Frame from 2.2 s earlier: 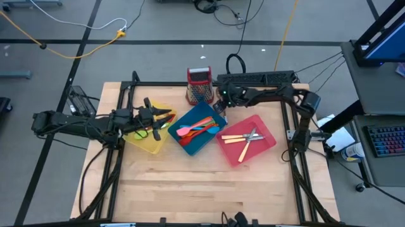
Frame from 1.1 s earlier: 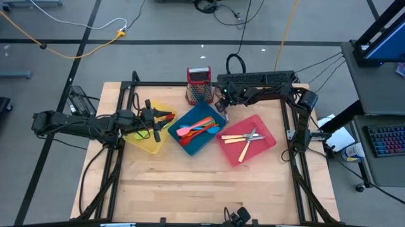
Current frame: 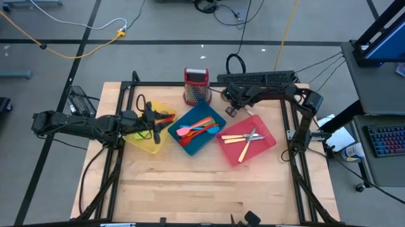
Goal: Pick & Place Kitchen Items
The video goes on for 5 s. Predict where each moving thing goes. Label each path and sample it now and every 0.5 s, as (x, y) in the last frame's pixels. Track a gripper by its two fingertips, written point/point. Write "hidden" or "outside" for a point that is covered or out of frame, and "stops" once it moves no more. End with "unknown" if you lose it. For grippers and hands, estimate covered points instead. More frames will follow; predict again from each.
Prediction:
wooden spoon: (235, 103) (232, 101) (209, 110) (205, 116) (204, 119) (204, 119) (204, 120) (199, 117) (175, 116) (164, 118) (157, 121)
robot's left gripper: (172, 115)/(173, 120) (172, 117)/(174, 122) (185, 125)/(186, 130) (203, 125)/(204, 130) (211, 120)/(212, 126) (214, 117)/(215, 122) (219, 121)/(219, 122) (214, 123)/(215, 124) (187, 116)/(188, 117) (154, 120)/(155, 121) (144, 128)/(145, 128)
robot's right gripper: (234, 103)/(235, 102) (231, 99)/(232, 98) (207, 107)/(208, 106) (206, 119)/(207, 118) (207, 121)/(207, 119) (207, 120)/(207, 118) (207, 121)/(207, 118) (209, 124)/(211, 118) (211, 130)/(212, 123) stops

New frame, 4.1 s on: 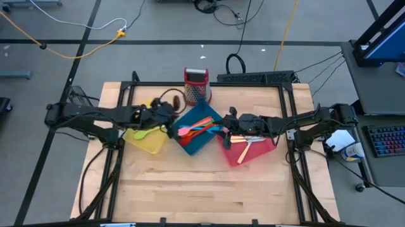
wooden spoon: (170, 115) (163, 119) (156, 122) (149, 125) stops
robot's left gripper: (179, 114)/(180, 116) (152, 122)/(153, 123) (142, 128)/(143, 129) (141, 130)/(143, 131) (144, 129)/(146, 131) (152, 126)/(154, 128) (159, 121)/(160, 121) (157, 113)/(157, 113) (144, 106)/(145, 106) (140, 104)/(140, 105) (144, 111)/(145, 112)
robot's right gripper: (211, 130)/(212, 123) (211, 130)/(213, 123) (211, 130)/(213, 123) (211, 130)/(213, 123) (211, 130)/(213, 123) (211, 130)/(213, 123) (211, 129)/(213, 124) (213, 126)/(213, 126) (230, 126)/(230, 126) (247, 126)/(247, 126) (256, 129)/(256, 129)

